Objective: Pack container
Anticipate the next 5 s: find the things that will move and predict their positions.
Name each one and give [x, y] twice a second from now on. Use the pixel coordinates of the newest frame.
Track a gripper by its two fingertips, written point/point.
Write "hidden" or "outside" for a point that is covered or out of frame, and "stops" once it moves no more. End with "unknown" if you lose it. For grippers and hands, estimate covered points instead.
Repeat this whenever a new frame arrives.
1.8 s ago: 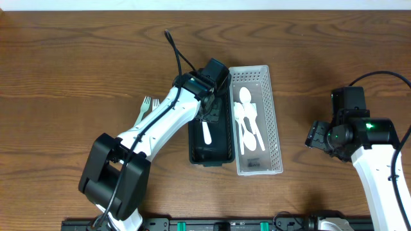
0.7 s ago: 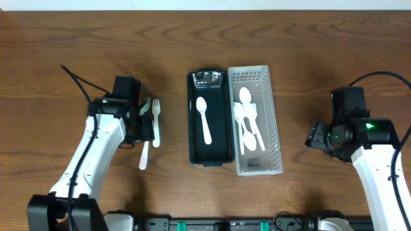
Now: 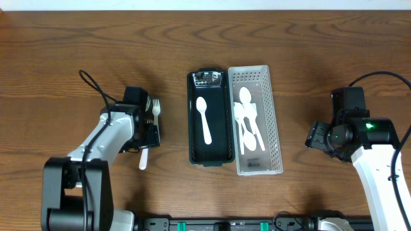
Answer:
white plastic fork: [146, 144] [145, 144] [143, 144] [140, 145] [144, 133] [153, 117] [207, 107] [205, 115] [204, 123] stops
mint green plastic fork: [139, 119] [139, 119] [139, 119] hidden hidden hidden [128, 118] hidden hidden hidden hidden
robot's left gripper: [131, 146]/[153, 143] [128, 147]/[150, 144] [133, 146]/[145, 144] [138, 144]/[142, 143] [139, 144]/[141, 144] [153, 111]/[155, 111] [208, 107]/[209, 108] [205, 115]/[222, 120] [150, 87]/[176, 85] [145, 111]/[169, 108] [147, 121]/[170, 118]

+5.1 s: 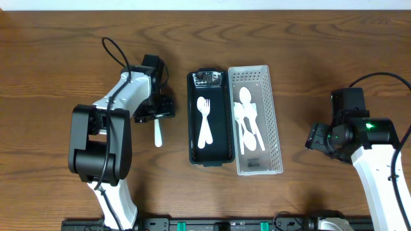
white plastic fork: [157, 123] [157, 123] [165, 121] [197, 112] [209, 120] [209, 132] [209, 137] stops
robot's left gripper: [148, 121]/[169, 118] [157, 121]/[162, 121] [157, 125]/[159, 125] [194, 97]/[196, 98] [212, 118]/[214, 118] [197, 110]/[210, 113] [90, 78]/[117, 74] [106, 104]/[127, 103] [113, 112]/[132, 112] [115, 115]/[134, 115] [121, 115]/[127, 115]

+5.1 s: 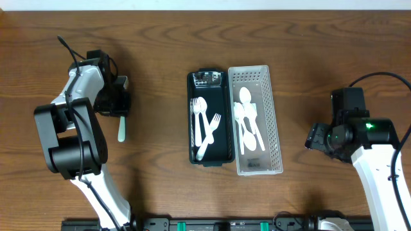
mint green plastic fork: [123, 117] [127, 121] [171, 95] [204, 114] [209, 124] stops
robot's left gripper: [122, 115]/[126, 115] [128, 120]/[129, 120] [173, 90]/[175, 90] [205, 109]/[207, 109] [201, 112]/[212, 114] [158, 71]/[194, 75] [121, 67]/[158, 69] [88, 111]/[131, 108] [91, 150]/[130, 143] [93, 153]/[131, 147] [93, 153]/[131, 147]
robot's right gripper: [313, 140]/[338, 150] [313, 140]/[338, 150] [313, 140]/[338, 150] [313, 141]/[338, 150] [312, 139]/[338, 149] [290, 102]/[323, 108] [294, 67]/[330, 70] [324, 124]/[363, 133] [329, 152]/[365, 167] stops

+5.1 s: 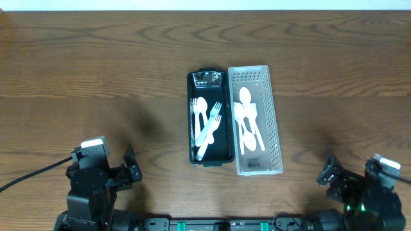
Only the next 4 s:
robot's left gripper: [93, 153]/[131, 147] [93, 153]/[131, 147] [93, 153]/[131, 147] [93, 153]/[131, 147] [92, 154]/[130, 147] [89, 161]/[124, 151] [102, 134]/[137, 132] stops
robot's right gripper: [331, 153]/[365, 167] [314, 132]/[350, 136] [302, 129]/[337, 128] stops

